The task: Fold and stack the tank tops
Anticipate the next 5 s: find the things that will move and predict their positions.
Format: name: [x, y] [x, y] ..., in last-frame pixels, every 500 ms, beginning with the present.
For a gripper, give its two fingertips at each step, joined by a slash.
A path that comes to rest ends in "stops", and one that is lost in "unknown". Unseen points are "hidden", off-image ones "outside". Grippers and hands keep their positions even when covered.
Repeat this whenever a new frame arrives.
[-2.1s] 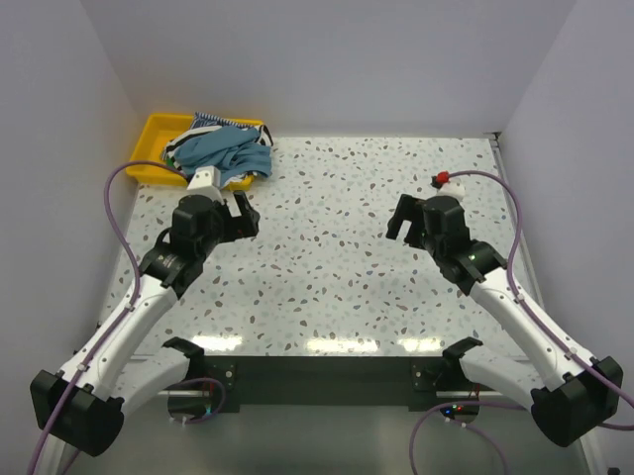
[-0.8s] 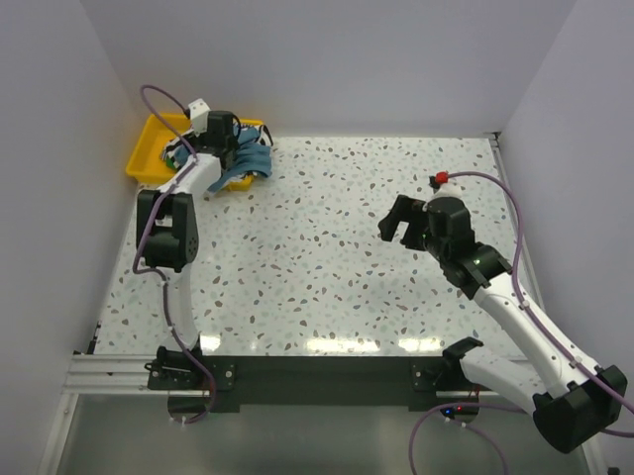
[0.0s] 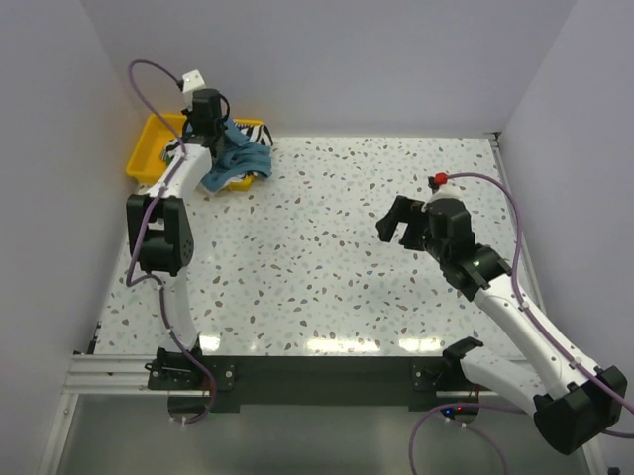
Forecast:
teal tank top: [231, 155] [279, 145] [331, 256] [331, 257] [334, 254] [336, 240] [340, 225] [346, 228] [353, 233] stops
robot's left gripper: [207, 120]/[207, 120] [289, 87]/[289, 86] [274, 242]/[289, 240] [291, 265]/[307, 267] [300, 283]/[313, 286] [276, 238]/[276, 238] [257, 254]/[257, 254] [259, 194]/[259, 194] [306, 300]/[315, 301] [279, 227]/[291, 225] [267, 231]/[276, 229]
robot's right gripper: [378, 224]/[410, 229] [379, 201]/[412, 207] [382, 229]/[414, 236] [362, 263]/[388, 268] [369, 271]/[388, 275] [402, 234]/[402, 234] [432, 200]/[432, 200] [420, 108]/[420, 108] [436, 166]/[446, 172] [386, 217]/[398, 221] [323, 293]/[331, 291]

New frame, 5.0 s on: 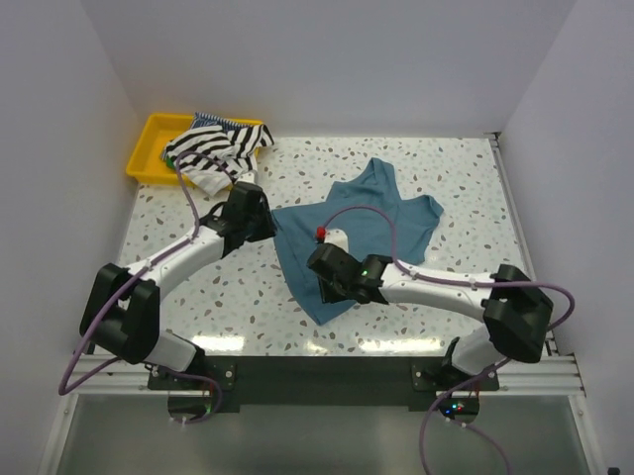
robot's left gripper: [267, 231]/[276, 229] [271, 255]/[276, 254] [272, 258]/[281, 256] [273, 256]/[283, 254] [277, 246]/[281, 245] [276, 244]/[276, 244] [271, 250]/[271, 250] [270, 264]/[270, 264] [269, 272]/[269, 272] [270, 263]/[276, 262] [288, 258]/[301, 259]
robot's right gripper: [323, 293]/[331, 291] [309, 305]/[319, 300] [313, 307]/[319, 304] [311, 308]/[323, 302] [313, 308]/[319, 305] [324, 307]/[326, 307] [342, 309]/[343, 308] [396, 293]/[397, 293] [417, 289]/[418, 289] [406, 290]/[407, 290] [400, 291]/[401, 291]

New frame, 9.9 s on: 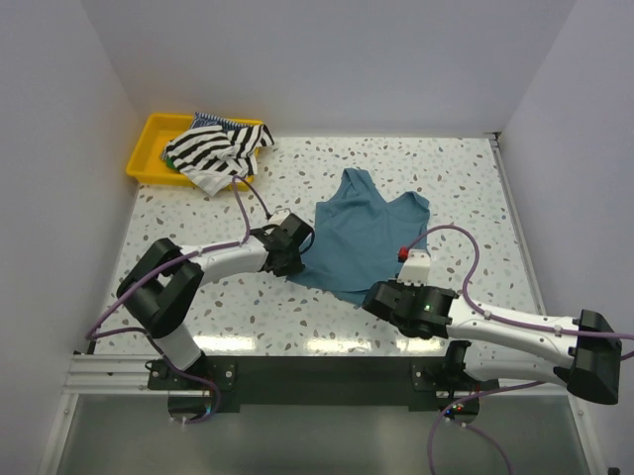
teal tank top: [364, 238] [364, 238] [358, 230] [354, 214] [357, 194] [349, 153] [344, 146] [353, 236] [352, 238] [352, 238] [357, 218]
robot's left gripper: [291, 271]/[298, 269] [293, 269]/[293, 269] [270, 233]/[270, 233] [254, 154]/[254, 154] [255, 95]/[255, 95] [282, 42]/[282, 42] [267, 143]/[267, 143] [280, 284]/[280, 284] [275, 278]/[281, 273] [299, 232]/[304, 230] [317, 197]/[321, 195]
robot's right gripper: [400, 300]/[400, 300] [401, 300]/[402, 300] [408, 292]/[408, 292] [441, 200]/[442, 200] [468, 126]/[469, 127] [419, 62]/[419, 62] [416, 159]/[417, 159] [416, 275]/[427, 282] [416, 281]/[429, 289] [408, 239]/[420, 245] [408, 197]/[418, 200]

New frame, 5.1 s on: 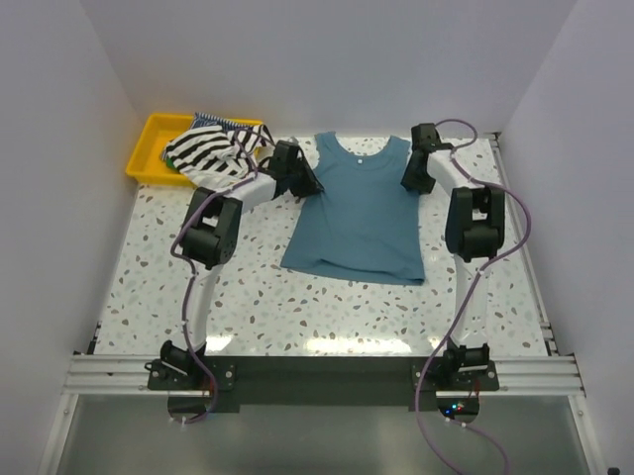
robot's left gripper: [317, 191]/[322, 188] [302, 195]/[312, 189] [278, 242]/[286, 239] [280, 257]/[290, 256] [279, 255]/[284, 255] [279, 255]/[283, 255] [281, 253]/[281, 253] [282, 247]/[282, 247] [284, 261]/[290, 260] [328, 255]/[335, 255] [331, 266]/[337, 266]
robot's right gripper: [409, 189]/[421, 193] [421, 200]/[437, 205] [427, 276]/[440, 282] [426, 277]/[438, 283] [423, 274]/[435, 281] [417, 274]/[426, 280] [428, 270]/[428, 270] [449, 261]/[452, 262] [425, 264]/[435, 268] [385, 267]/[395, 269] [382, 272]/[395, 275]

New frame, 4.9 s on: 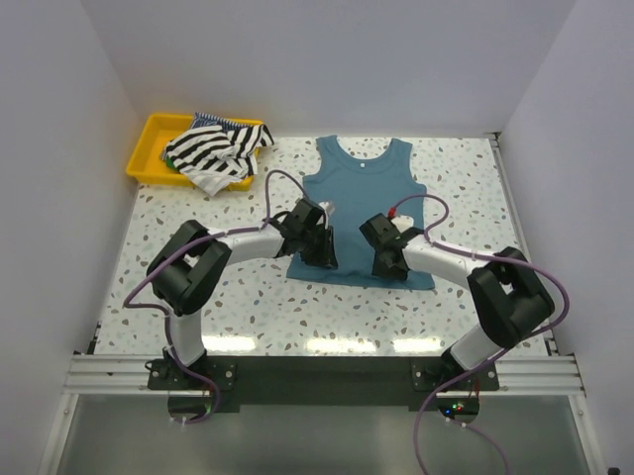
robot's right gripper: [382, 273]/[395, 275] [369, 266]/[383, 268] [364, 273]/[375, 273] [366, 271]/[368, 270] [366, 276]/[388, 275] [405, 280]/[426, 284] [420, 282]/[430, 285] [434, 279]/[434, 279] [434, 277]/[434, 277] [435, 279]/[435, 279] [444, 276]/[444, 276]

